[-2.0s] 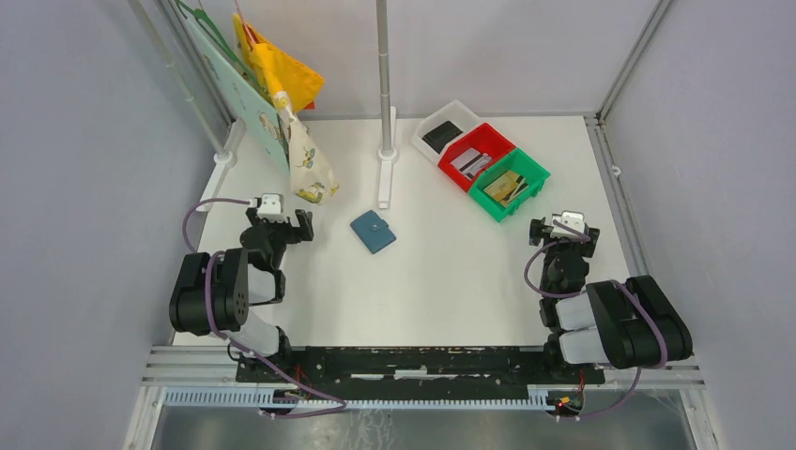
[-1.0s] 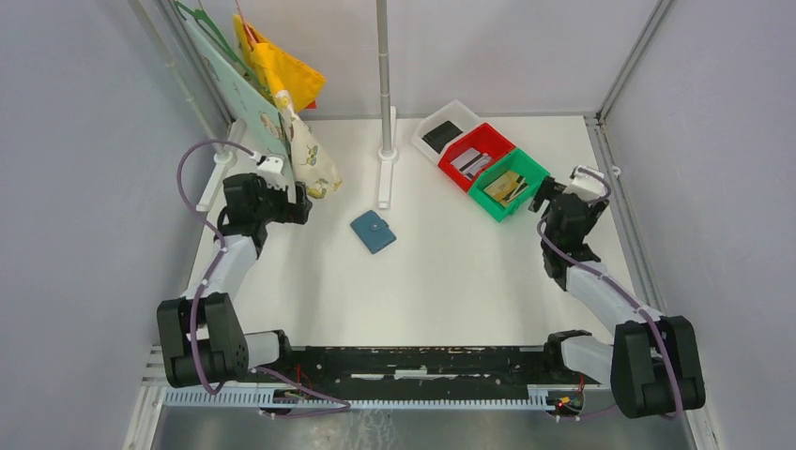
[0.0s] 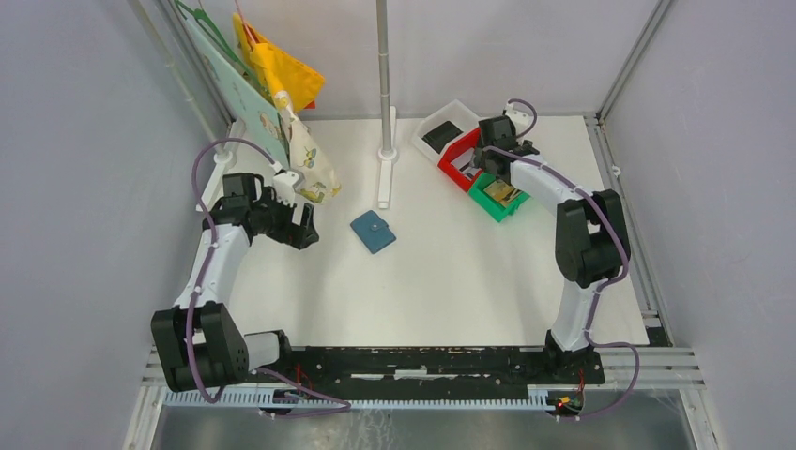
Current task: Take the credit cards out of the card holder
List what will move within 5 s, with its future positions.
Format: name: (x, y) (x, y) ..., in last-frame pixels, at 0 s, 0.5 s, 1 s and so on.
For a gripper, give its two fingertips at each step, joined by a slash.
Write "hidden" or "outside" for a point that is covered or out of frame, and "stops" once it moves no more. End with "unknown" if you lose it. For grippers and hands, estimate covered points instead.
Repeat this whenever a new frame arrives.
blue card holder: (373, 231) (373, 231) (373, 231) (372, 232) (372, 233) (371, 235) (370, 236) (369, 237) (367, 242) (357, 270) (353, 280)
joined white, red and green bins: (479, 159) (474, 160) (471, 181) (468, 194) (464, 203) (459, 212) stops
robot's left gripper: (292, 225)/(317, 237) (295, 234)/(319, 249) (300, 234)/(323, 250) (305, 238)/(325, 256) (305, 236)/(325, 254) (291, 227)/(314, 245) (271, 227)/(296, 239) (269, 220)/(292, 229) (271, 220)/(293, 230) (274, 223)/(295, 234) (274, 224)/(296, 236)
robot's right gripper: (484, 161)/(511, 170) (483, 166)/(499, 171) (491, 185)/(498, 187) (479, 210)/(487, 211) (469, 213)/(496, 214) (386, 199)/(421, 184) (337, 236)/(361, 213) (348, 238)/(372, 216) (341, 244)/(365, 225) (334, 283)/(359, 259) (335, 279)/(364, 260)

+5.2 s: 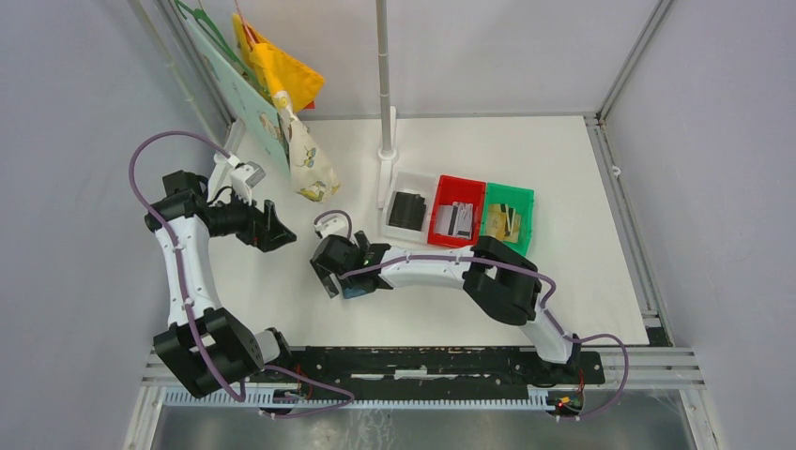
blue card holder: (353, 281) hidden hidden hidden (368, 261) (373, 246) (369, 244) (364, 243) (360, 240) stops
robot's left gripper: (274, 223)/(295, 236) (276, 221)/(296, 235) (288, 228)/(306, 241) (320, 238)/(337, 253) (324, 226)/(342, 238) (328, 224)/(344, 232) (341, 230)/(353, 239) (344, 238)/(357, 244) (350, 229)/(352, 231) (346, 230)/(347, 234) (346, 232)/(347, 237)
robot's right gripper: (334, 281)/(363, 263) (344, 281)/(373, 263) (344, 285)/(371, 270) (360, 288)/(379, 276) (367, 278)/(386, 265) (372, 260)/(392, 247) (361, 259)/(381, 244) (352, 260)/(372, 242) (342, 254)/(370, 225) (366, 253)/(381, 218) (360, 268)/(360, 248)

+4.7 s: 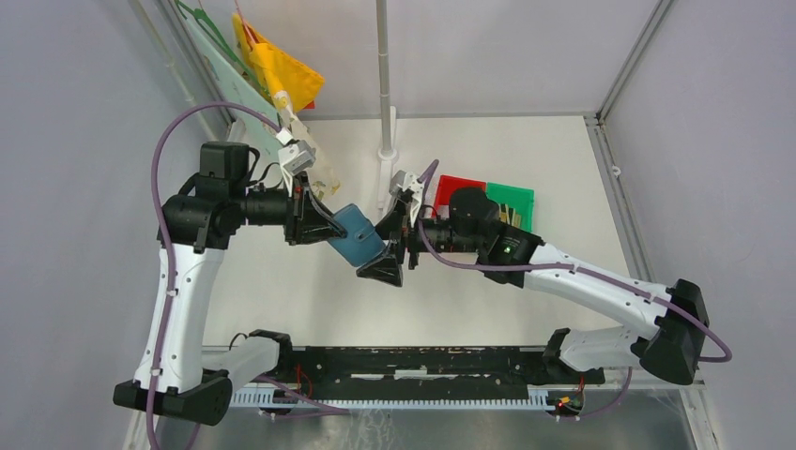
blue card holder: (356, 236) (355, 243) (356, 252) (349, 249) (350, 241) (349, 241) (347, 243) (345, 238) (342, 223) (338, 218) (336, 215)
robot's left gripper: (346, 228)/(347, 232) (346, 236)/(346, 241) (345, 230)/(348, 250) (348, 239)/(349, 246) (349, 231)/(350, 235) (348, 238)/(349, 242) (347, 232)/(348, 237) (344, 218)/(346, 221) (334, 201)/(338, 203) stops
robot's right gripper: (358, 270)/(366, 237) (362, 259)/(362, 255) (367, 266)/(366, 260) (359, 263)/(359, 257) (363, 256)/(367, 233) (358, 255)/(358, 251) (361, 257)/(361, 253) (376, 237)/(391, 213) (356, 226)/(374, 212) (335, 213)/(352, 204) (341, 208)/(349, 205)

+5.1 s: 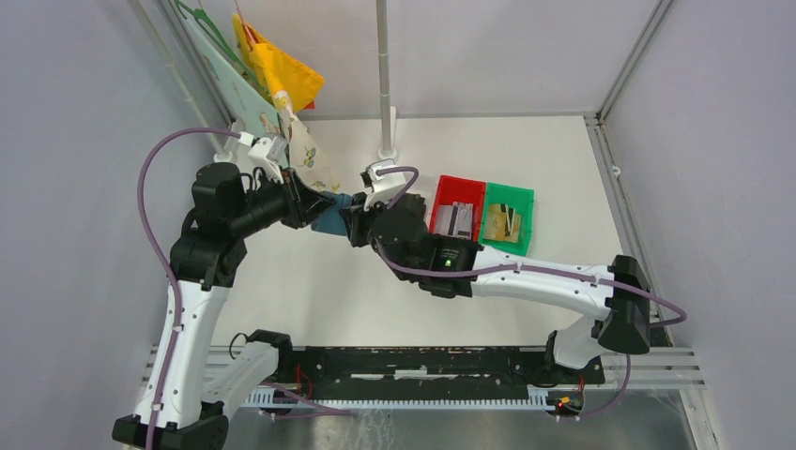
blue card holder: (336, 214) (337, 212) (341, 215) (350, 230) (354, 239) (354, 242) (354, 245) (358, 242) (362, 240) (365, 245) (355, 245)
robot's left gripper: (331, 198)/(335, 199) (331, 196)/(335, 197) (334, 197)/(338, 199) (344, 212)/(346, 215) (346, 220)/(347, 225) (346, 225)/(347, 230) (345, 226)/(345, 231) (345, 228)/(345, 233) (345, 230)/(345, 245) (343, 240)/(347, 266) (340, 245)/(342, 251)
robot's right gripper: (342, 207)/(345, 206) (353, 201)/(353, 201) (361, 200)/(375, 193) (396, 258)/(408, 228) (386, 267)/(391, 226) (366, 256)/(372, 215) (364, 242)/(369, 209) (362, 227)/(363, 210) (360, 209)/(360, 209) (353, 212)/(353, 212) (336, 219)/(336, 219)

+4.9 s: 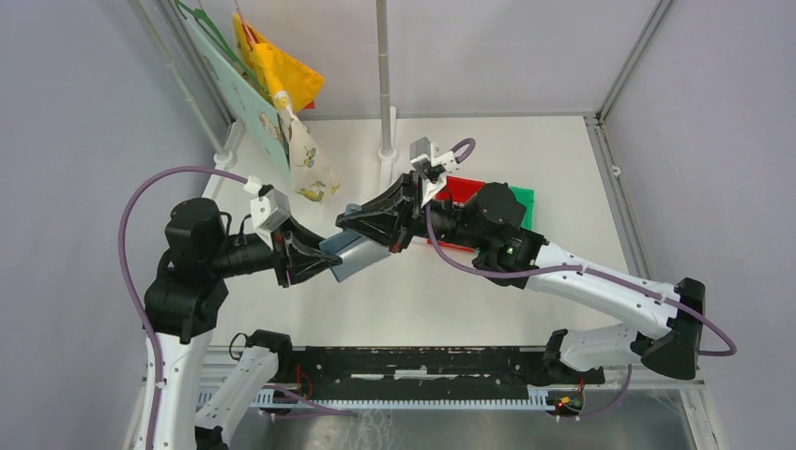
blue card holder: (354, 246) (356, 236) stops
robot's left gripper: (339, 246)/(343, 256) (342, 232)/(342, 232) (347, 220)/(347, 220) (347, 229)/(347, 229) stops
robot's right gripper: (337, 219)/(337, 219) (337, 228)/(341, 205) (399, 257)/(406, 214) (401, 278)/(400, 236) (401, 278)/(397, 240) (393, 266)/(389, 240) (392, 257)/(389, 239) (391, 260)/(388, 236) (391, 261)/(388, 237) (388, 249)/(386, 236) (382, 239)/(378, 217)

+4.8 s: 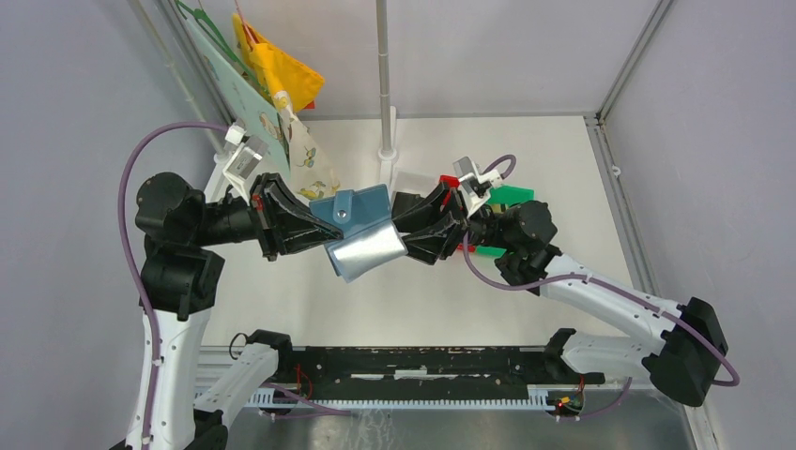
robot's left gripper: (344, 230)/(344, 230) (345, 234)/(345, 234) (346, 236)/(346, 238) (340, 223)/(341, 257) (340, 226)/(342, 241) (345, 224)/(348, 234) (344, 236)/(344, 239) (346, 228)/(346, 228) stops
robot's right gripper: (385, 243)/(383, 225) (373, 243)/(366, 216) (362, 234)/(362, 234) (369, 230)/(369, 230) (364, 234)/(364, 234) (352, 234)/(352, 234) (348, 230)/(348, 230) (361, 247)/(356, 220) (399, 259)/(394, 240) (392, 256)/(388, 239) (387, 250)/(381, 229)

